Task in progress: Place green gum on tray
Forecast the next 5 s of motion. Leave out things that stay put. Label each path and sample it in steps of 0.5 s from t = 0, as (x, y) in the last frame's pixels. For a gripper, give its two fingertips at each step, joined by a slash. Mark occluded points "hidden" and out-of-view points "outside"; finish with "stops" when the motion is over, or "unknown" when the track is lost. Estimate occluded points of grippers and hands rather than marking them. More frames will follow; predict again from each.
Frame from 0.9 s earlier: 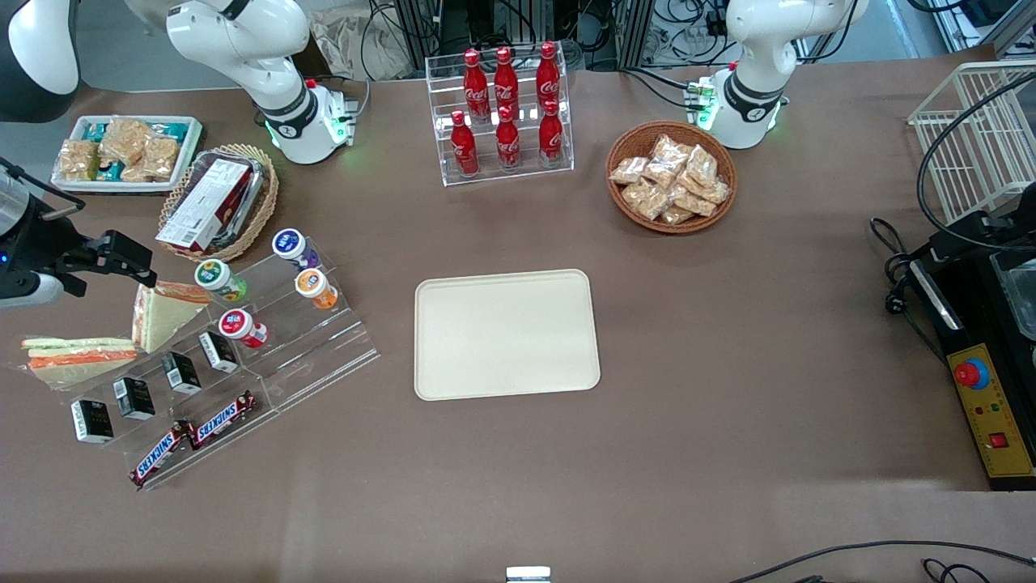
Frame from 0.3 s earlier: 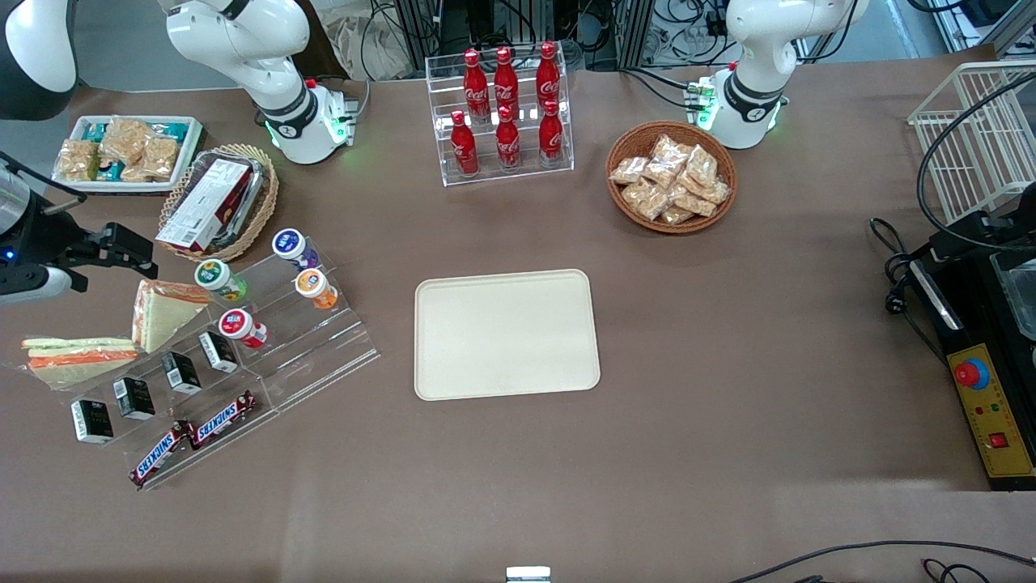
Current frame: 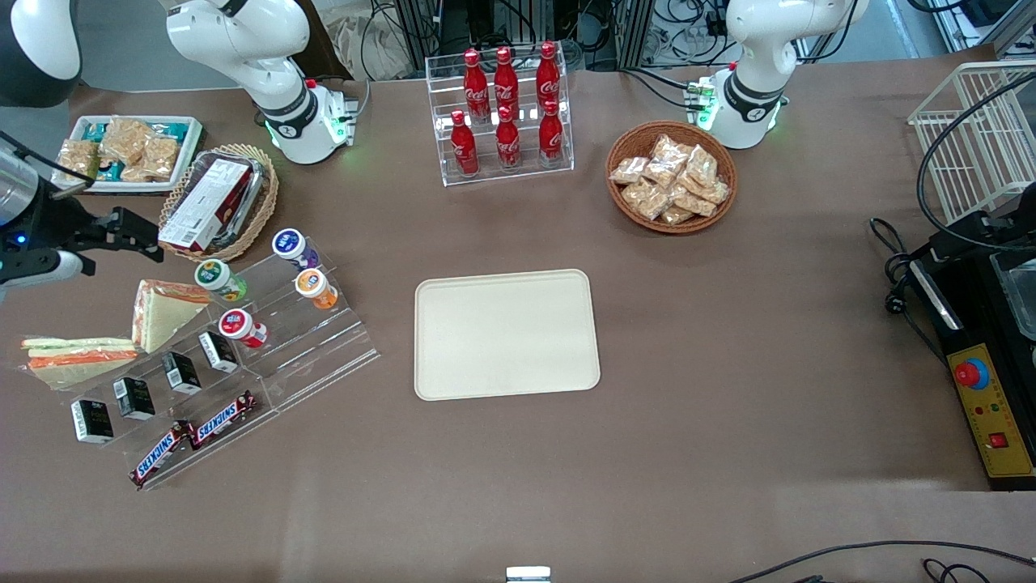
green gum bottle: (220, 280) (220, 280) (220, 280) (220, 280) (220, 280) (222, 282) (225, 282) (260, 274) (296, 266) (344, 269) (409, 292)
gripper: (99, 269)/(161, 257) (136, 260)/(191, 247) (171, 268)/(220, 256) (192, 274)/(239, 263) (199, 277)/(244, 267) (212, 278)/(239, 272) (197, 276)/(225, 270) (151, 251)/(185, 244) (219, 224)/(254, 222) (330, 254)/(361, 259) (407, 282)/(433, 288)

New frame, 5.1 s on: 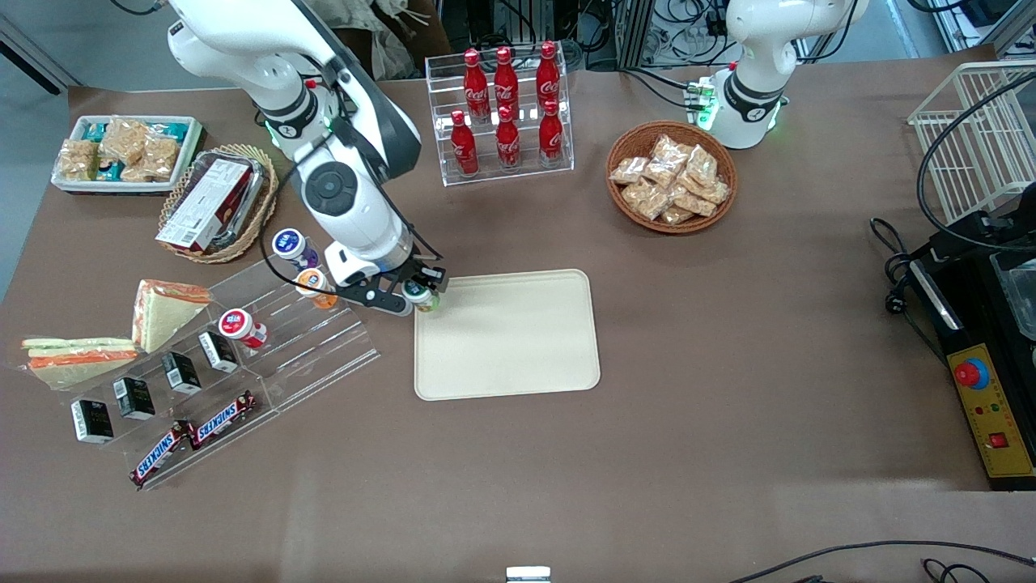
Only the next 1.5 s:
gripper: (413, 285)/(438, 292) (434, 292)/(457, 298) (427, 290)/(465, 300) (423, 287)/(463, 297)

